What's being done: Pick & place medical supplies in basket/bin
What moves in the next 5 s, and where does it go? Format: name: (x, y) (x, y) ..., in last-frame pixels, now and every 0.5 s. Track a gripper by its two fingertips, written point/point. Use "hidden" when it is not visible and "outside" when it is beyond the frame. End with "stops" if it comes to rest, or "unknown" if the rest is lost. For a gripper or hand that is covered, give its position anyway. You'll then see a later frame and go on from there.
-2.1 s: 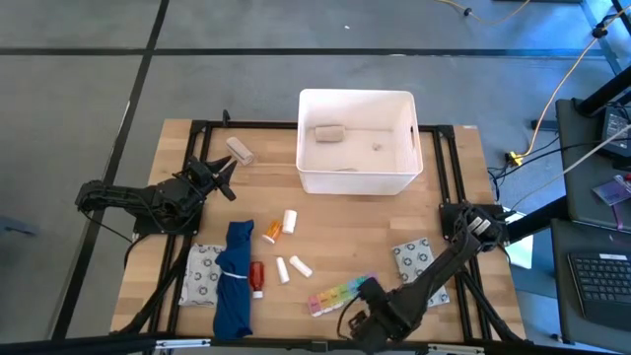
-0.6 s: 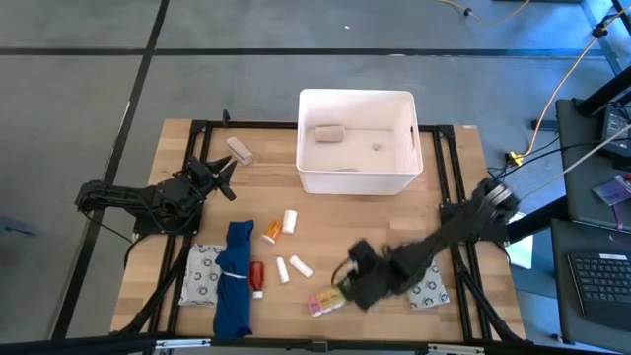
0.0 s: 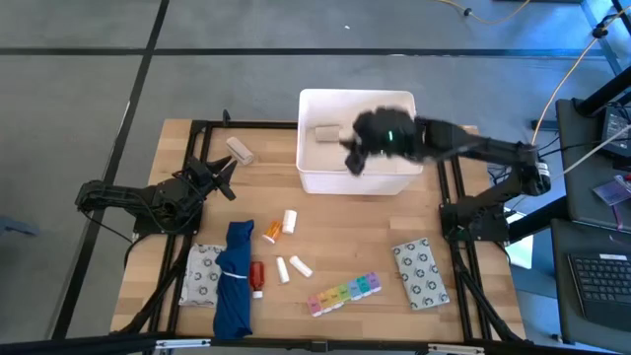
small beige bandage roll: (346, 134) hidden hidden hidden hidden (325, 149) stops
robot's left gripper: (232, 157)/(237, 161) (232, 157)/(237, 161) (232, 157)/(237, 161) (232, 157)/(237, 161) (232, 157)/(237, 161) (232, 157)/(237, 161) (233, 158)/(237, 162) (250, 183)/(251, 187) (268, 197)/(268, 197) (336, 229)/(336, 229) (397, 257)/(397, 257)
robot's right gripper: (338, 142)/(344, 134) (332, 136)/(335, 127) (321, 139)/(322, 131) (320, 150)/(321, 142) (318, 155)/(318, 142) (313, 140)/(318, 122) (331, 188)/(340, 171) (357, 252)/(371, 235) (374, 254)/(388, 241) (414, 262)/(427, 251) (430, 263)/(439, 252)

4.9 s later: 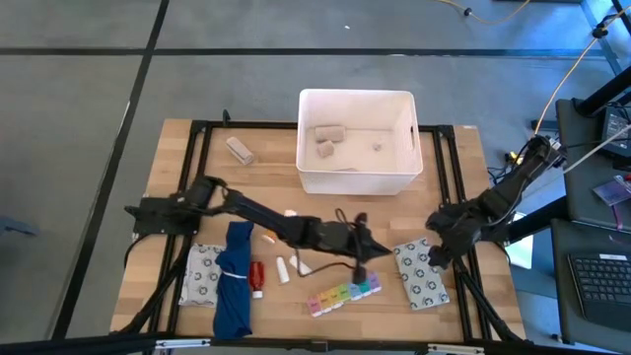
grey patterned pouch: (421, 274) (421, 274) (421, 274) (421, 276) (411, 280) (394, 278) (387, 275) (385, 274) stops
rainbow pill organizer: (344, 294) (344, 294) (344, 294) (344, 294) (343, 294) (339, 295) (334, 295) (332, 296) (332, 296) (331, 296) (326, 296)
robot's left gripper: (391, 252)/(391, 252) (405, 267)/(405, 267) (402, 259)/(402, 259) (396, 259)/(396, 259) (390, 267)/(390, 267) (370, 257)/(370, 257) (366, 259)/(366, 259) (358, 258)/(358, 258) (377, 248)/(377, 248) (375, 261)/(375, 261) (365, 262)/(365, 262)
robot's right gripper: (429, 265)/(439, 253) (429, 261)/(438, 253) (424, 262)/(436, 256) (419, 263)/(432, 257) (406, 272)/(420, 266) (388, 261)/(401, 258) (382, 264)/(395, 260) stops

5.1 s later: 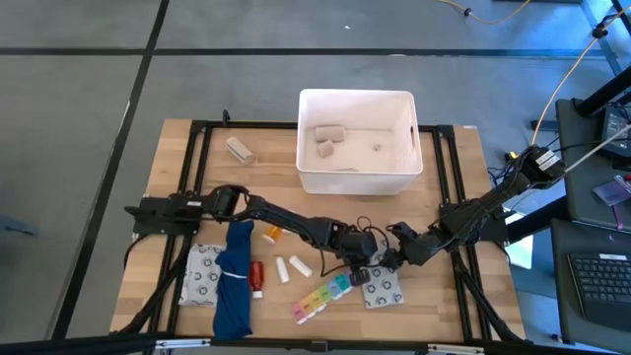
grey patterned pouch: (380, 275) (381, 278) (380, 277) (377, 276) (370, 268) (368, 203) (374, 130) (375, 113) (373, 122) (371, 128) (371, 130)
robot's left gripper: (365, 264)/(365, 264) (365, 264)/(365, 264) (368, 262)/(368, 263) (378, 244)/(379, 248) (372, 211)/(373, 216) (324, 166)/(325, 171) (285, 139)/(287, 143) (263, 125)/(264, 129) stops
robot's right gripper: (378, 264)/(390, 259) (375, 267)/(386, 262) (379, 268)/(385, 264) (380, 267)/(386, 262) (371, 262)/(373, 256) (373, 198)/(376, 188) (386, 114)/(394, 105) (373, 106)/(378, 96) (373, 116)/(371, 107) (372, 128)/(368, 119) (372, 129)/(367, 114)

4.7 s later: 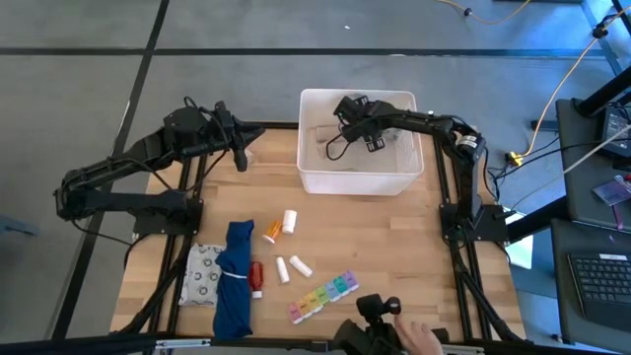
robot's left gripper: (263, 126)/(265, 129) (263, 126)/(265, 129) (263, 125)/(265, 129) (269, 142)/(269, 146) (286, 183)/(286, 187) (287, 219)/(288, 222) (287, 239)/(286, 248) (247, 188)/(248, 199) (241, 151)/(243, 160) (246, 152)/(245, 170) (251, 152)/(251, 170)
robot's right gripper: (371, 129)/(367, 118) (373, 126)/(368, 109) (355, 96)/(356, 75) (337, 154)/(338, 131) (351, 228)/(349, 204) (330, 264)/(329, 241) (333, 264)/(335, 243) (331, 260)/(334, 239) (327, 233)/(333, 214) (328, 221)/(336, 203) (330, 221)/(338, 204)

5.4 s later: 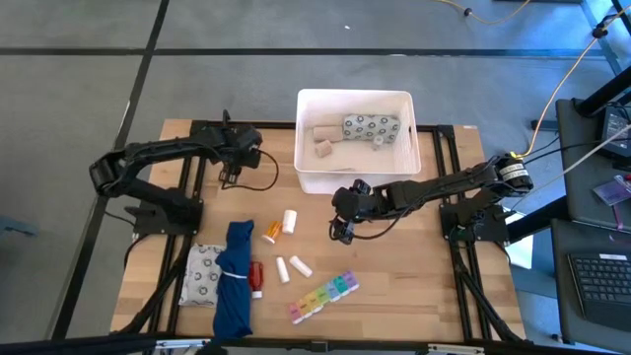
large beige bandage roll: hidden hidden hidden (253, 107) (311, 109) hidden hidden hidden (326, 137) (325, 140) (324, 144)
robot's left gripper: (245, 150)/(241, 164) (246, 150)/(239, 162) (237, 157)/(235, 162) (256, 111)/(257, 115) (313, 108)/(314, 112) (325, 125)/(325, 129) (324, 128)/(324, 133) (322, 119)/(322, 128) (321, 109)/(321, 120) (316, 91)/(318, 103) (286, 99)/(292, 110)
robot's right gripper: (330, 222)/(338, 204) (330, 221)/(339, 204) (335, 224)/(343, 206) (339, 227)/(347, 210) (353, 242)/(361, 225) (352, 247)/(362, 231) (351, 246)/(361, 231) (351, 246)/(362, 231) (352, 249)/(362, 233) (352, 251)/(361, 234) (329, 251)/(330, 230)

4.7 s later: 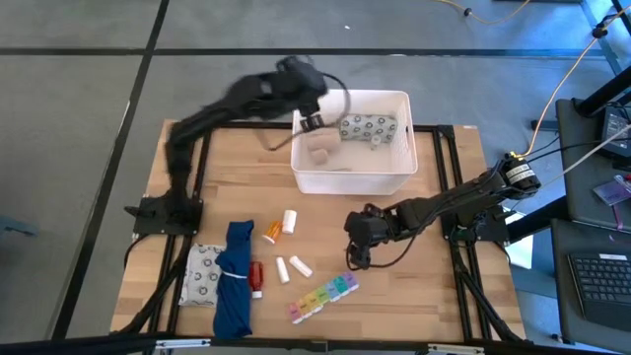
white pill bottle: (289, 222) (289, 222) (289, 222) (289, 222) (289, 222) (289, 222) (290, 223) (291, 225) (291, 225) (290, 229) (290, 235)
robot's left gripper: (311, 83)/(317, 96) (267, 116)/(272, 124) (267, 168)/(271, 174) (283, 212)/(285, 218) (283, 207)/(285, 212) (288, 198)/(289, 200) (288, 208)/(289, 210) (286, 211)/(286, 213) (296, 206)/(296, 207) (288, 215)/(288, 215) (282, 229)/(282, 229)
robot's right gripper: (346, 250)/(352, 231) (321, 247)/(322, 226) (316, 233)/(316, 211) (315, 230)/(317, 209) (305, 246)/(308, 226) (300, 249)/(303, 230) (302, 249)/(305, 231) (304, 254)/(308, 236) (304, 254)/(309, 236) (304, 253)/(310, 236) (304, 256)/(314, 245)

